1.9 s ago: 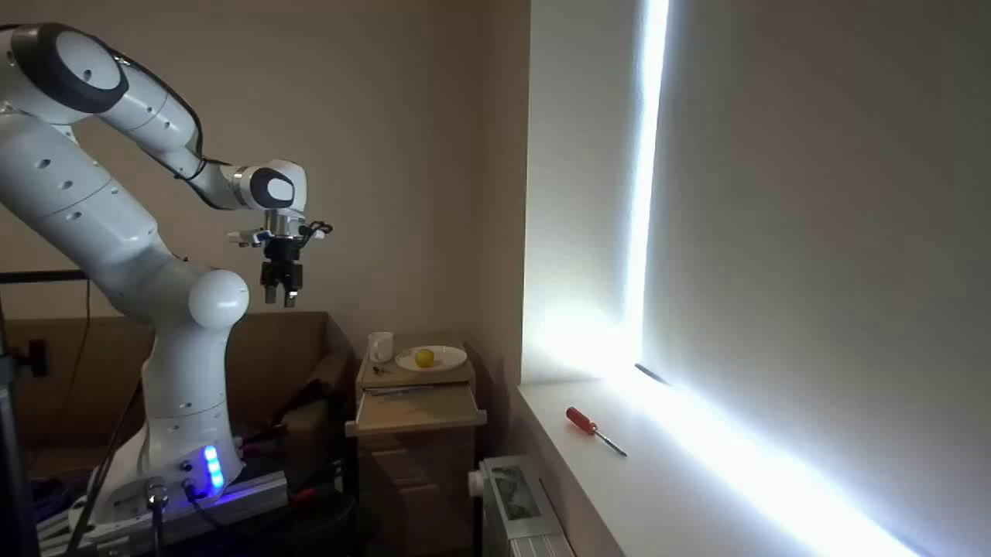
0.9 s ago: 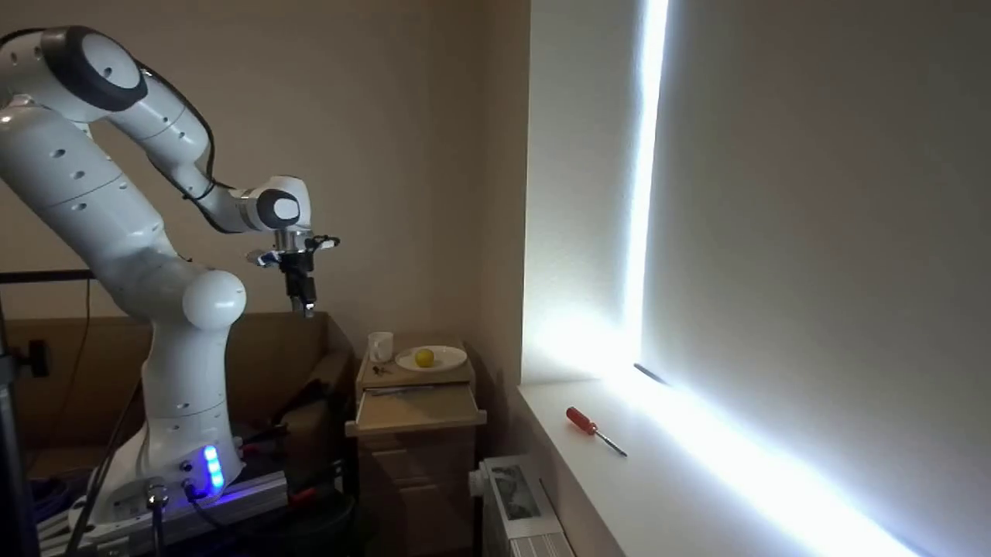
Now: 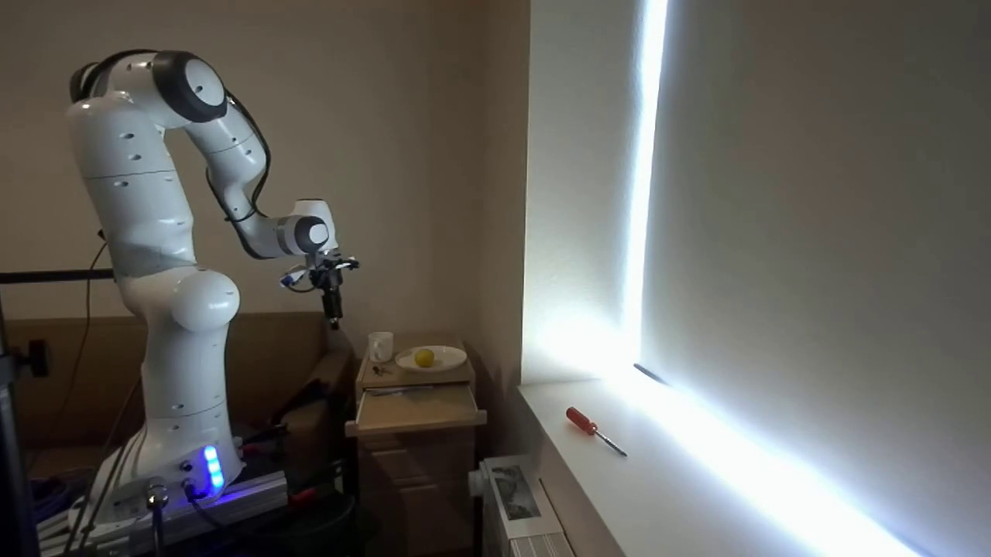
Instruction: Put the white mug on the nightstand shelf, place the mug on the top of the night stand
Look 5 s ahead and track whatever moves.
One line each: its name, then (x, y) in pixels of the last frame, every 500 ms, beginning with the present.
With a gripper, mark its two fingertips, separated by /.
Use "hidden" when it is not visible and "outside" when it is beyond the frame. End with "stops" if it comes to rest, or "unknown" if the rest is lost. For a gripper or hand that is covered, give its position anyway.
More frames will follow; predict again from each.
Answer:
gripper: (339, 328)/(341, 318) (364, 327)/(377, 317) (357, 334)/(375, 326) (349, 331)/(369, 323) (339, 322)/(357, 312) (346, 329)/(365, 319) (353, 332)/(372, 321) (355, 335)/(374, 324) (357, 344)/(377, 334) (366, 354)/(382, 347) (373, 351)/(378, 349)

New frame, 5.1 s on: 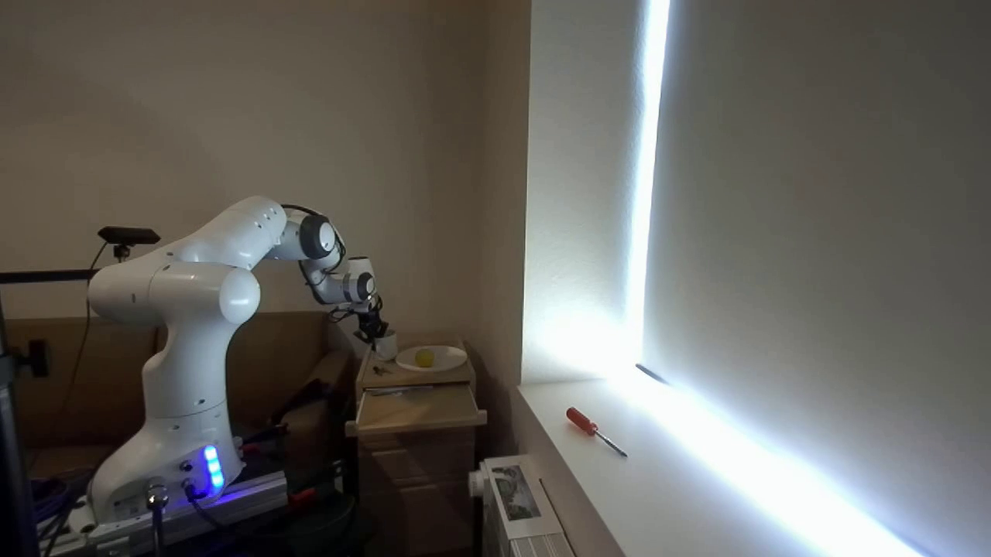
white mug: (384, 347) (386, 338) (393, 326) (415, 333) (430, 354) (439, 381) (449, 391) (448, 390) (445, 389) stops
gripper: (375, 350)/(377, 350) (376, 347)/(377, 346) (382, 327)/(383, 326) (407, 327)/(408, 327) (415, 354)/(416, 354) (429, 382)/(430, 382) (440, 388)/(441, 389) (439, 385)/(440, 386) (432, 388)/(434, 388) (419, 383)/(434, 382) (424, 344)/(450, 340)

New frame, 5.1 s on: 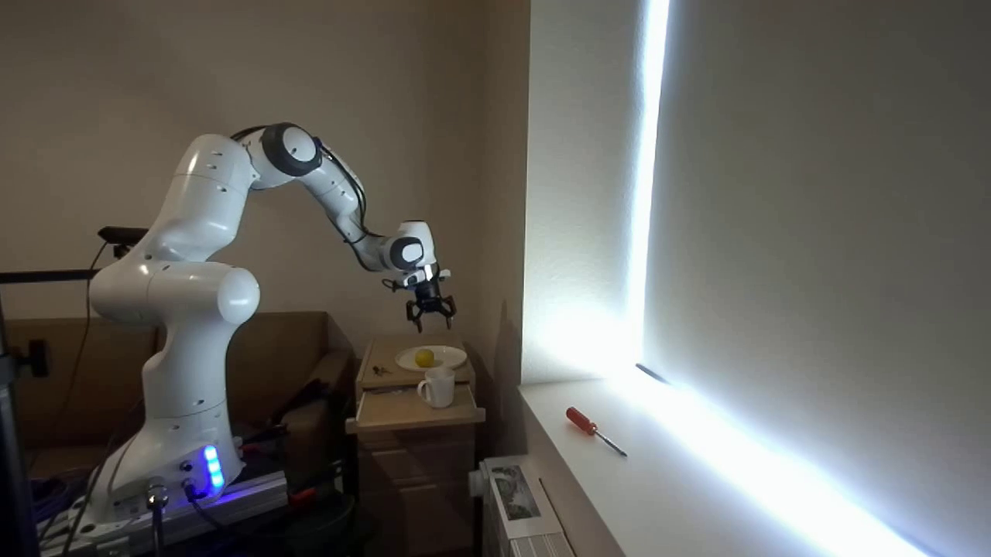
white mug: (438, 388) (438, 388) (438, 388) (438, 388) (438, 388) (438, 388) (444, 388) (452, 387) (457, 373) (442, 321) (382, 285)
gripper: (422, 332)/(449, 328) (418, 328)/(445, 324) (415, 339)/(442, 336) (410, 361)/(437, 361) (408, 372)/(434, 373) (418, 380)/(443, 380) (433, 383)/(446, 383) (440, 386)/(441, 386) (444, 376)/(446, 376) (431, 324)/(433, 323) (371, 291)/(372, 290)

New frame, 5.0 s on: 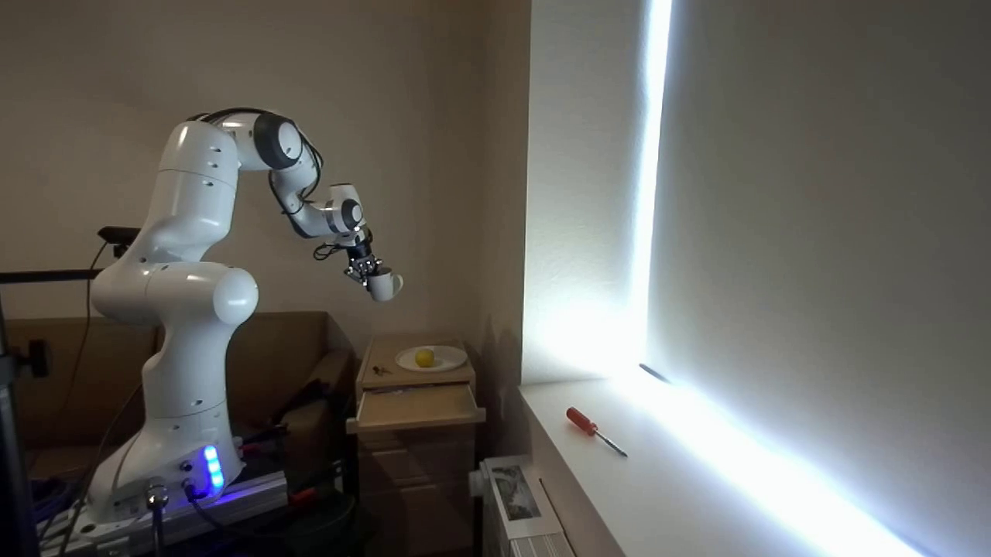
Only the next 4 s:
white mug: (382, 285) (379, 301) (376, 318) (373, 333) (374, 340) (375, 347) stops
gripper: (371, 291)/(372, 290) (370, 302)/(371, 302) (366, 332)/(368, 331) (362, 337)/(363, 336) (363, 345)/(364, 345) (363, 350)/(364, 350) (367, 351)/(369, 351) (367, 349)/(374, 347) (362, 336)/(382, 332)

